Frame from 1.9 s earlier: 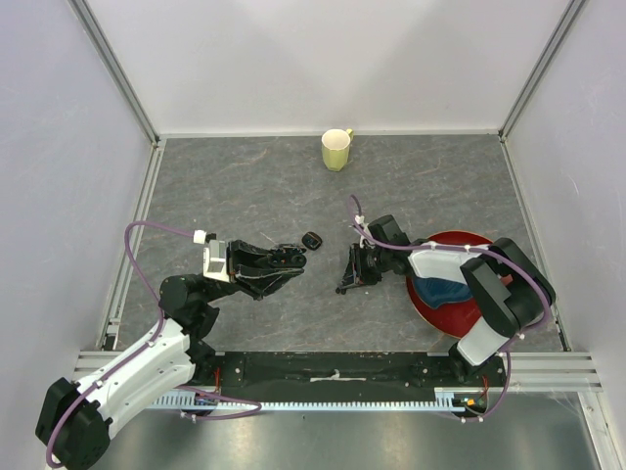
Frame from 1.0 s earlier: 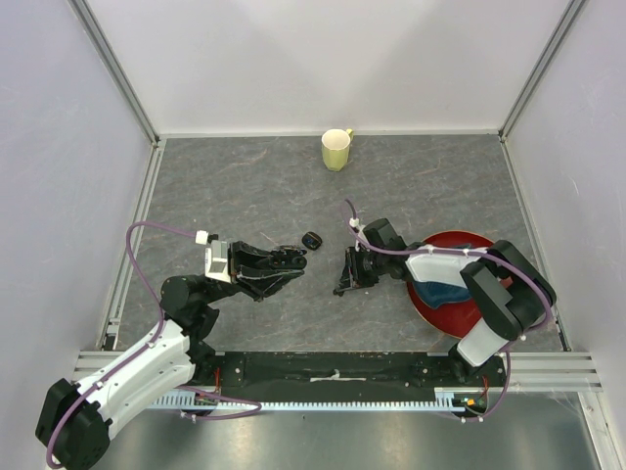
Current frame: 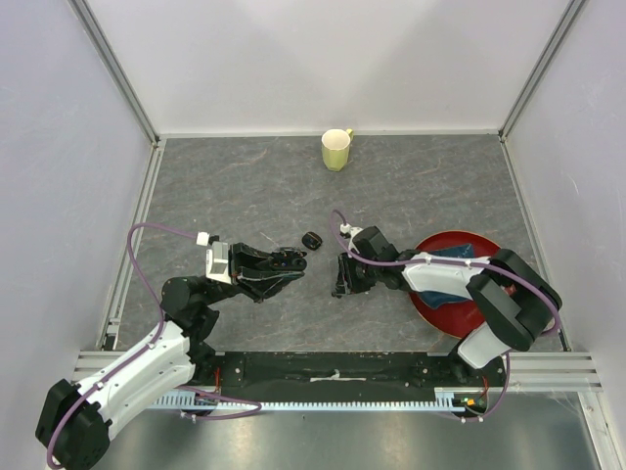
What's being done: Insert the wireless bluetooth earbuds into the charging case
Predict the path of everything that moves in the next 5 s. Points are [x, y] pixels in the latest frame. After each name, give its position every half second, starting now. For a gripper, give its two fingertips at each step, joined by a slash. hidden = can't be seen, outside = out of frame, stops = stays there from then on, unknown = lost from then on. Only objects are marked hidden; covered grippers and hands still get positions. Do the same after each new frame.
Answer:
black earbud: [335, 294] [335, 294] [334, 294] [331, 295] [343, 279] [360, 279] hidden [356, 281] [350, 260] [344, 242] [330, 259]
robot's right gripper: [336, 291]/[341, 290] [335, 291]/[339, 290] [334, 291]/[337, 290] [331, 291]/[333, 290] [344, 275]/[344, 275] [364, 274]/[364, 274] [361, 274]/[363, 274] [358, 277]/[358, 277] [352, 259]/[352, 259] [346, 236]/[346, 236] [332, 252]/[332, 252]

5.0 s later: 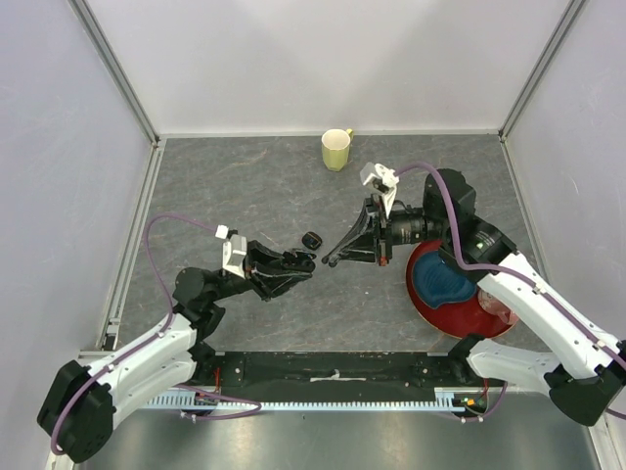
black earbud: [329, 260] [316, 267] [306, 267] [302, 266] [302, 266] [303, 266] [305, 265] [307, 264] hidden hidden hidden
black oval charging case: [300, 260] [306, 266] [309, 271] [311, 273] [311, 273] [308, 269] [306, 264] stops
robot's left gripper: [310, 264]/[311, 273] [316, 269]/[316, 279] [320, 274]/[319, 283] [321, 275]/[320, 284] [321, 274]/[320, 283] [319, 271]/[319, 280] [317, 268]/[317, 277] stops
robot's right gripper: [330, 255]/[330, 255] [315, 264]/[315, 264] [308, 262]/[308, 262] [300, 264]/[300, 264] [300, 266]/[300, 266] [301, 266]/[302, 260] [311, 257]/[316, 238] [316, 246]/[318, 242] [317, 257]/[322, 248] [312, 276]/[316, 263] [312, 280]/[316, 262]

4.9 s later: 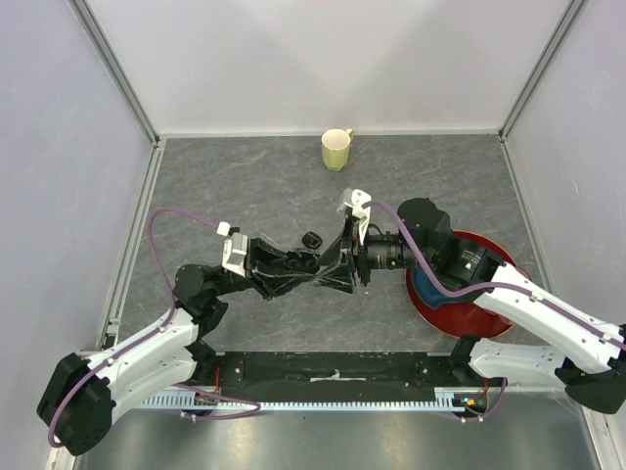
black oval charging case: [304, 261] [304, 261] [305, 261] [305, 263] [306, 267] [307, 265] [307, 262] [309, 258] [321, 253] [328, 257] [330, 263]
robot's left gripper: [315, 264]/[315, 274] [315, 264]/[316, 273] [315, 265]/[316, 274] [314, 265]/[315, 275] [316, 267]/[316, 277] [316, 266]/[317, 275] [316, 264]/[317, 272] [316, 258]/[318, 265] [324, 262]/[328, 262] [334, 261]/[339, 259] [338, 270]/[342, 267]
robot's right gripper: [312, 280]/[316, 262] [309, 283]/[313, 264] [321, 278]/[325, 258] [311, 240]/[327, 229] [304, 253]/[318, 240] [317, 246]/[334, 233] [307, 256]/[318, 244] [327, 240]/[348, 229] [354, 226]/[379, 225] [357, 229]/[382, 228] [359, 230]/[383, 228]

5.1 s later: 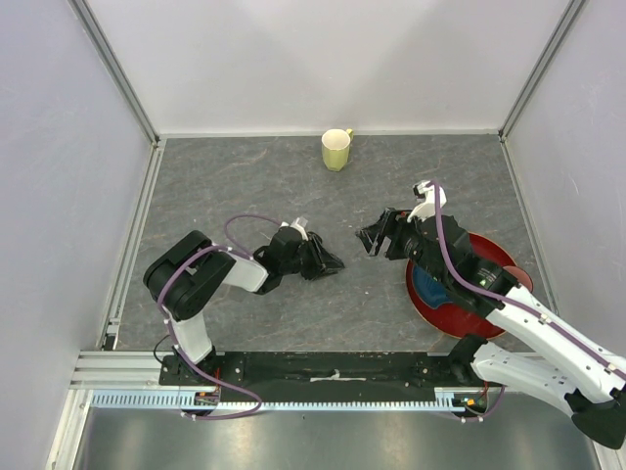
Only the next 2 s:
robot's left gripper: [339, 269]/[343, 266] [336, 272]/[342, 267] [324, 277]/[334, 272] [289, 255]/[312, 250] [250, 241]/[279, 240]
robot's right gripper: [359, 230]/[383, 229] [359, 232]/[384, 231] [360, 232]/[385, 231] [366, 225]/[392, 226] [388, 214]/[413, 223]

